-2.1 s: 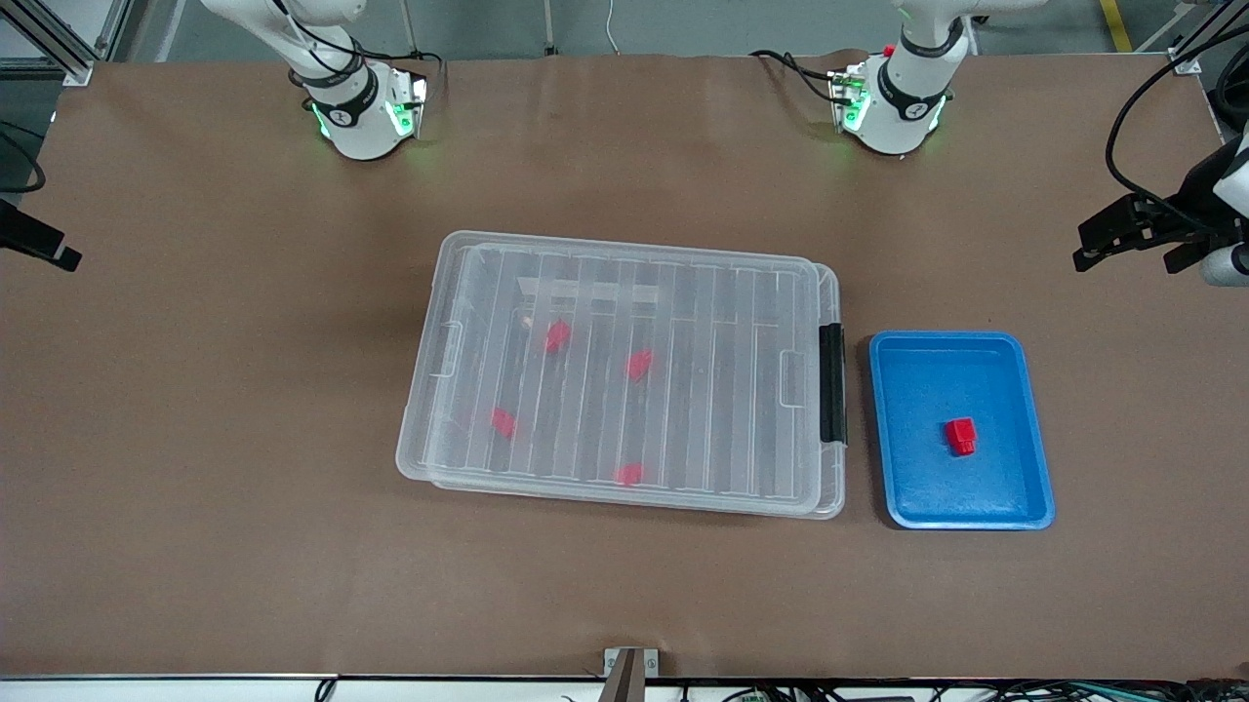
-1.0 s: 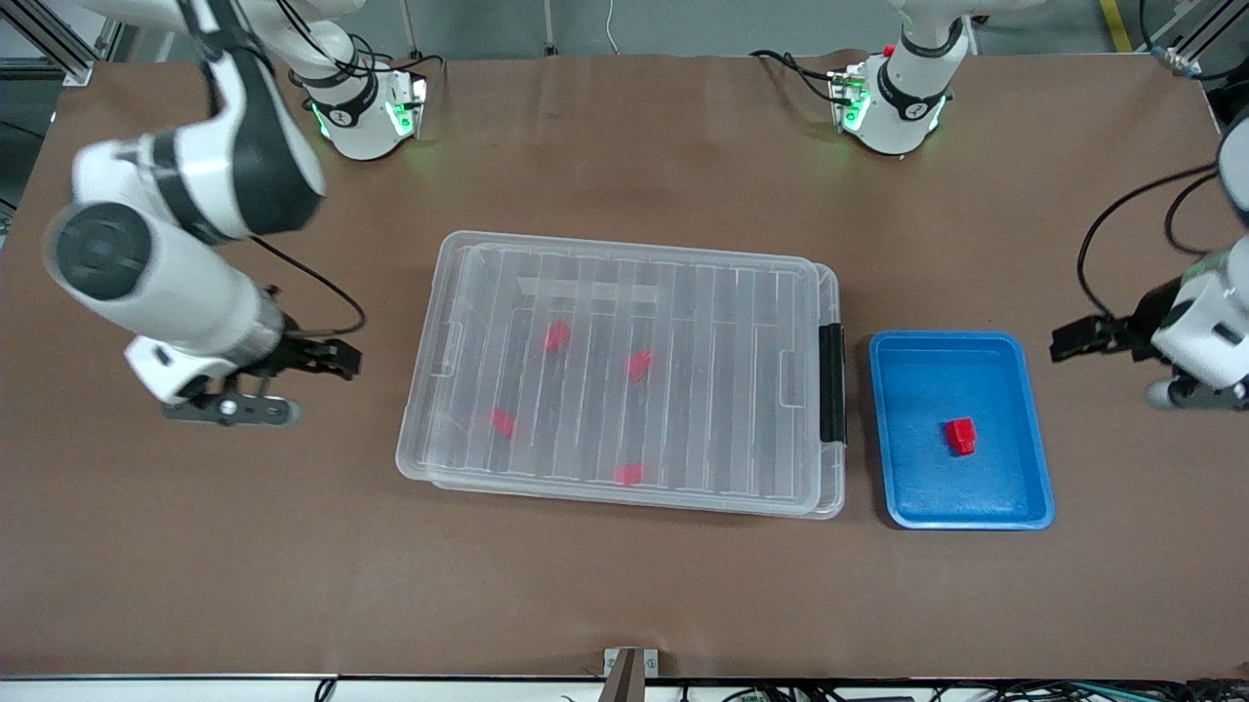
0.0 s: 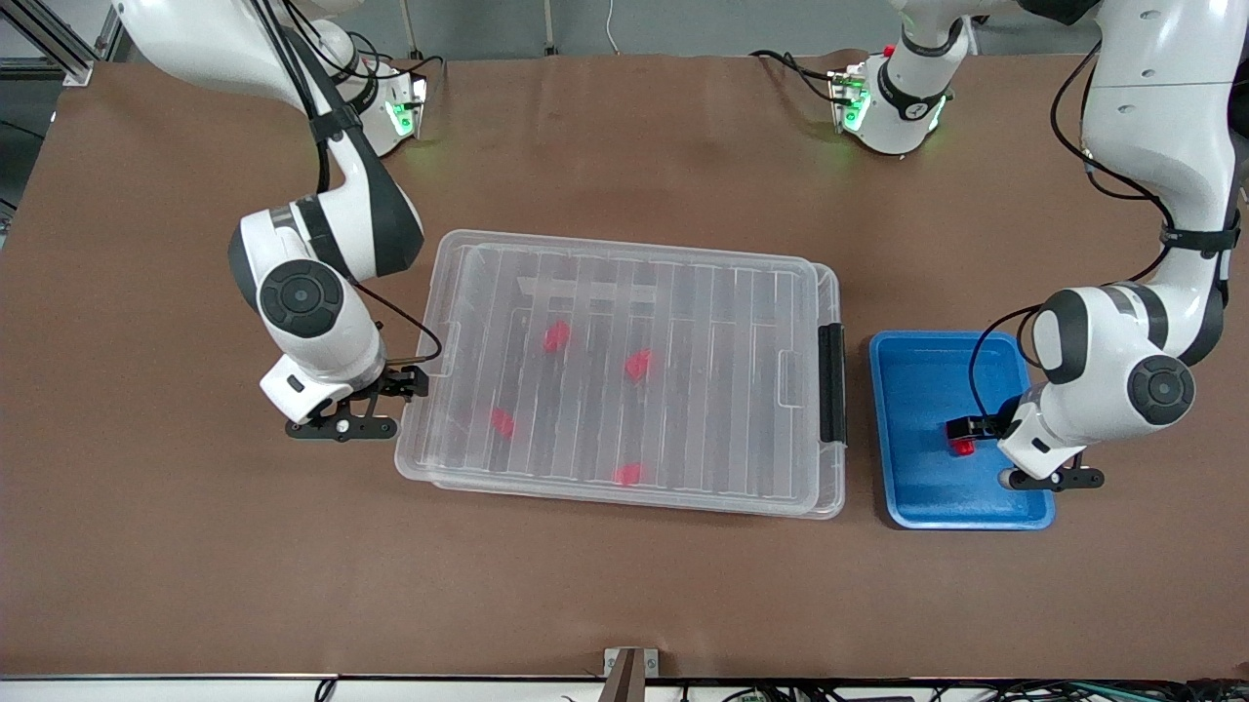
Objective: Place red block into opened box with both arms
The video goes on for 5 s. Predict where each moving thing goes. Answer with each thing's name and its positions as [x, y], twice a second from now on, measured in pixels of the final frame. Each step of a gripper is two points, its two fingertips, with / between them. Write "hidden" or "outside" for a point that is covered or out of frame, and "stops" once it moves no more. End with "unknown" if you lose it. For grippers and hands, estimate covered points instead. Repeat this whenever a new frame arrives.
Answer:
clear plastic lid: [619, 371] [609, 371] [605, 371] [605, 371] [605, 371] [599, 371] [590, 372] [537, 369] [514, 367] stops
red block: [960, 435] [960, 435] [963, 436] [980, 447] [1029, 454] [1077, 429] [1117, 390] [1002, 375] [856, 371] hidden hidden
robot's left gripper: [953, 435]/[1004, 433] [945, 433]/[990, 431] [947, 435]/[977, 433] [960, 442]/[980, 441] [1011, 461]/[1033, 459] [1067, 423]/[1092, 422] [1096, 385]/[1125, 384] [985, 365]/[1012, 368] [842, 360]/[867, 364] [750, 387]/[771, 389] [731, 405]/[750, 408]
robot's right gripper: [341, 396]/[405, 396] [332, 399]/[396, 399] [301, 405]/[366, 404] [295, 406]/[361, 403] [332, 391]/[398, 387] [347, 393]/[411, 388] [327, 401]/[391, 394] [272, 414]/[338, 401] [238, 420]/[304, 404] [209, 428]/[280, 414] [97, 353]/[181, 364]

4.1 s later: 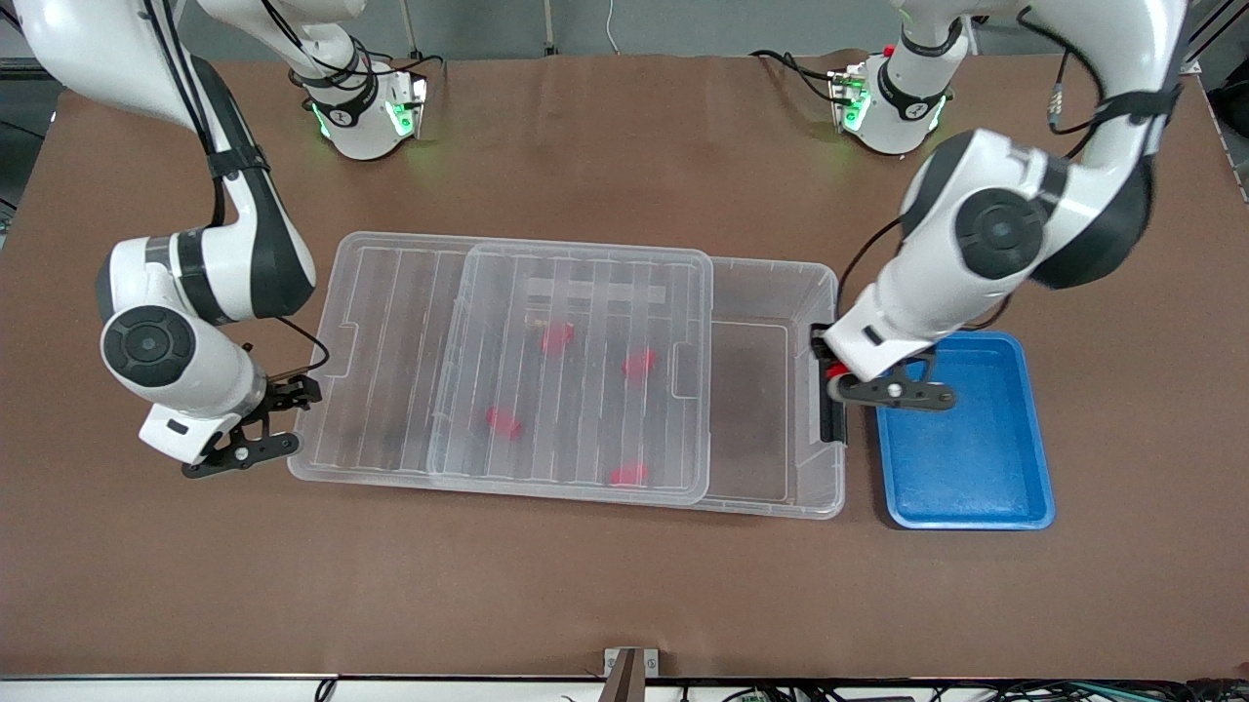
red block: [837, 371] hidden hidden hidden hidden hidden hidden [746, 415] stops
robot's left gripper: [825, 363]/[850, 366] [746, 390]/[767, 393] [730, 405]/[749, 408] [728, 410]/[748, 413] [731, 413]/[756, 416] [725, 405]/[779, 412] [737, 381]/[796, 390] [834, 367]/[903, 376] [1000, 332]/[1079, 338] [1065, 282]/[1147, 284] [1067, 280]/[1149, 281]
robot's right gripper: [233, 421]/[300, 405] [202, 425]/[275, 414] [76, 331]/[161, 347] outside/[36, 285] outside/[55, 295] outside/[58, 296] outside/[58, 296] outside/[73, 293] [134, 349]/[170, 347] [263, 385]/[263, 385] [303, 375]/[303, 375]

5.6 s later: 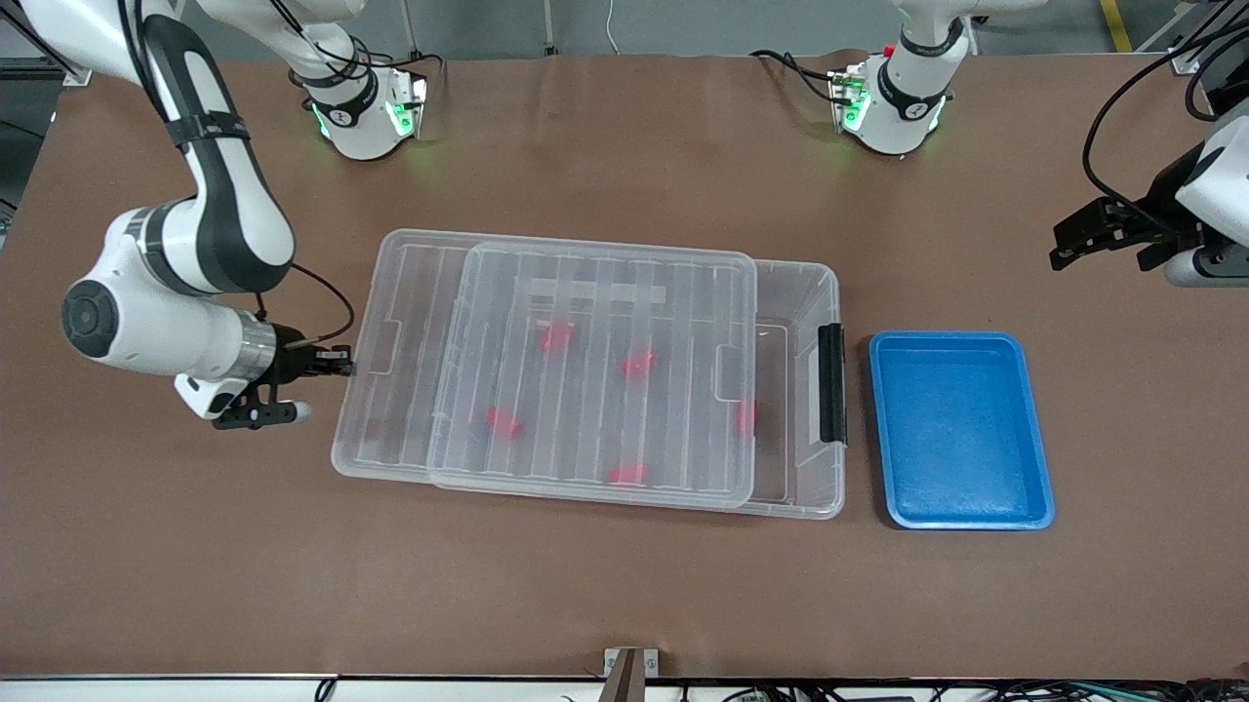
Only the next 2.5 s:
clear plastic lid: [556, 367] [603, 368] [616, 370] [626, 371] stops
robot's right gripper: [352, 369]/[353, 369] [398, 367]/[399, 367] [413, 370]/[413, 369] [408, 374]/[419, 373] [212, 377]/[270, 382] [40, 235]/[115, 248]

